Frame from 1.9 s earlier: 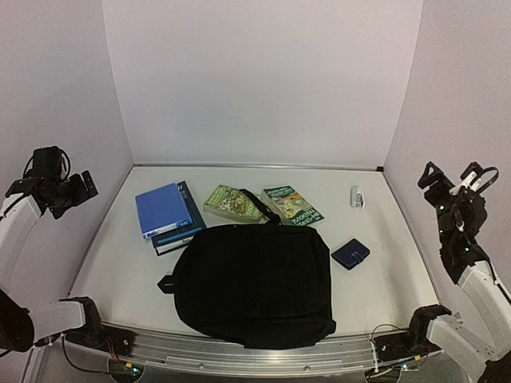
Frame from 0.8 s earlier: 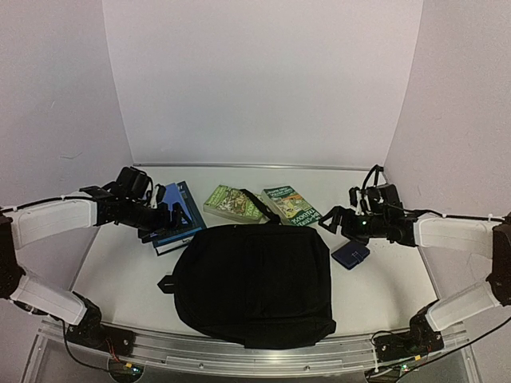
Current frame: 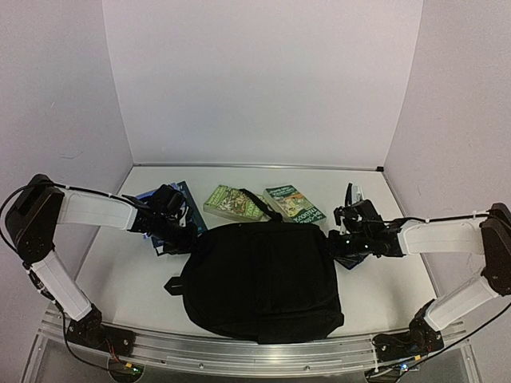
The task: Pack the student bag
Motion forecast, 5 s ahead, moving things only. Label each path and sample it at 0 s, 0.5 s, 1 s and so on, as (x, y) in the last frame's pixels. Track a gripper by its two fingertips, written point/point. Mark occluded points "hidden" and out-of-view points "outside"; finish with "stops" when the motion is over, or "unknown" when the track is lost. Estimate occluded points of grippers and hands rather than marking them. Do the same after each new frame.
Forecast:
black backpack: (262, 280) (285, 270) (287, 271) (288, 271) (289, 271) (288, 271) (287, 271) (285, 271) (284, 271) (282, 274) (280, 276)
navy wallet: (350, 254) (363, 247) stops
robot's left gripper: (200, 249)/(201, 249) (221, 247)/(222, 247) (224, 249)/(225, 248) (227, 247)/(227, 247) (225, 248)/(226, 248) (223, 249)/(223, 248) (219, 249)/(220, 248) (220, 246)/(220, 246) (217, 245)/(219, 244) (190, 243)/(199, 241) (179, 243)/(188, 239)
robot's right gripper: (317, 256)/(317, 256) (315, 206)/(338, 213) (291, 196)/(308, 208) (260, 231)/(270, 241) (253, 233)/(260, 241) (251, 233)/(251, 233) (239, 230)/(239, 230) (226, 234)/(226, 234) (214, 245)/(214, 245) (209, 254)/(209, 254) (198, 254)/(200, 255)

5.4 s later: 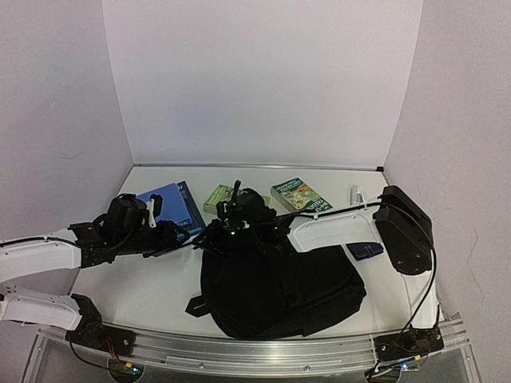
robot's left gripper: (178, 240)/(188, 236) (170, 239)/(188, 229) (189, 257)/(204, 249) (196, 247)/(205, 242) (203, 245)/(205, 243) (204, 245)/(204, 245) (204, 245)/(204, 245) (204, 244)/(204, 244) (204, 244)/(204, 244) (203, 243)/(203, 243) (201, 242)/(201, 242)
robot's right gripper: (191, 253)/(196, 257) (184, 235)/(198, 241) (232, 228)/(248, 231) (232, 235)/(249, 238) (229, 239)/(246, 241) (230, 236)/(243, 229) (232, 231)/(241, 223) (225, 235)/(234, 226) (225, 241)/(234, 232) (236, 231)/(236, 231) (256, 218)/(256, 218)

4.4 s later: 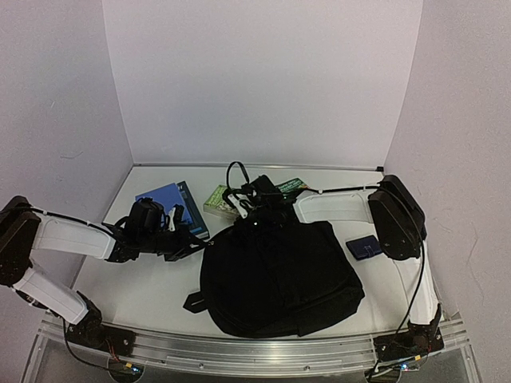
black backpack: (277, 278) (278, 273) (279, 268) (279, 267) (279, 267) (278, 267) (277, 266) (276, 263) stops
robot's left gripper: (204, 245)/(204, 245) (201, 241)/(201, 241) (200, 243)/(200, 243) (201, 246)/(201, 246) (202, 248)/(202, 248) (202, 247)/(202, 247) (203, 252)/(203, 252) (203, 259)/(203, 259) (218, 283)/(218, 283) (235, 286)/(235, 286) (239, 290)/(245, 289)
robot's right gripper: (233, 235)/(233, 235) (250, 219)/(250, 219) (262, 212)/(264, 212) (239, 202)/(256, 198) (232, 221)/(251, 214) (235, 222)/(243, 219) (241, 219)/(241, 219) (245, 211)/(245, 211) (244, 205)/(244, 205) (243, 205)/(243, 205) (241, 203)/(249, 204)

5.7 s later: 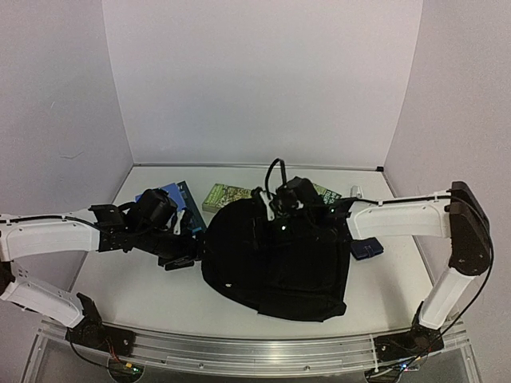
black backpack: (276, 259) (276, 259) (276, 259) (276, 259) (275, 260) (275, 260) (275, 260) (275, 261) (275, 262) (269, 262) (267, 264)
robot's left gripper: (195, 264)/(217, 257) (200, 260)/(221, 251) (206, 266)/(221, 259) (213, 265)/(216, 264) (214, 264)/(214, 263) (214, 263)/(215, 263) (215, 263)/(215, 263) (214, 263)/(214, 262) (212, 264)/(213, 264) (202, 260)/(203, 259) (209, 259)/(209, 259)
robot's right gripper: (233, 248)/(247, 248) (230, 294)/(239, 291) (233, 298)/(238, 296) (233, 297)/(233, 297) (236, 296)/(236, 296) (226, 292)/(232, 291) (223, 299)/(229, 298) (225, 297)/(225, 297) (232, 292)/(232, 292) (243, 308)/(243, 308) (236, 295)/(243, 295)

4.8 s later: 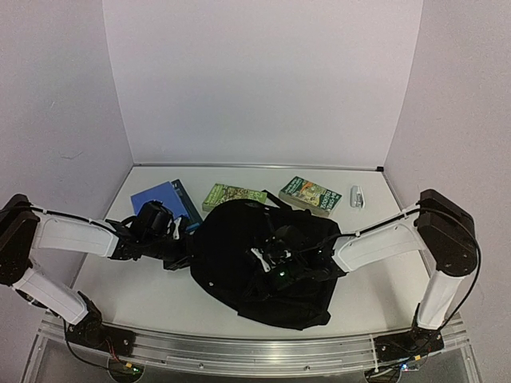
black backpack: (265, 263) (269, 267) (269, 267) (269, 267) (269, 267) (275, 269) (284, 272) (284, 273) (283, 274) (282, 274) (281, 270)
robot's left gripper: (204, 259)/(205, 259) (200, 264)/(210, 260) (189, 235)/(205, 230) (190, 239)/(204, 236) (192, 236)/(200, 234) (207, 246)/(207, 246) (212, 259)/(212, 259) (212, 258)/(212, 258) (209, 259)/(210, 258) (204, 262)/(204, 262) (199, 263)/(200, 262)
robot's right gripper: (243, 308)/(246, 308) (236, 265)/(245, 265) (241, 262)/(252, 263) (244, 263)/(254, 264) (243, 263)/(254, 264) (233, 267)/(245, 268) (212, 276)/(231, 276) (214, 295)/(224, 294) (219, 293)/(219, 293) (235, 290)/(235, 290) (276, 275)/(276, 275)

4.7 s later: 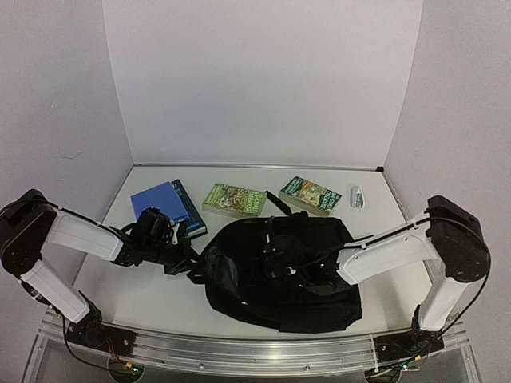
black backpack: (282, 274) (280, 268) (277, 263) (274, 263) (274, 261) (273, 259) (268, 258) (267, 261) stops
robot's left gripper: (203, 262)/(204, 262) (199, 262)/(199, 262) (199, 259)/(199, 258) (197, 255)/(197, 255) (198, 255)/(198, 255) (192, 251)/(192, 251) (181, 244)/(182, 244) (180, 254)/(181, 253) (173, 244)/(190, 233) (182, 232)/(199, 220) (242, 269)/(257, 267)
robot's right gripper: (242, 286)/(242, 286) (288, 278)/(288, 278) (319, 282)/(319, 282) (313, 270)/(333, 281) (273, 260)/(301, 268) (286, 252)/(287, 252) (317, 256)/(318, 256) (322, 274)/(323, 274) (309, 250)/(330, 260) (287, 231)/(312, 236) (288, 222)/(294, 223)

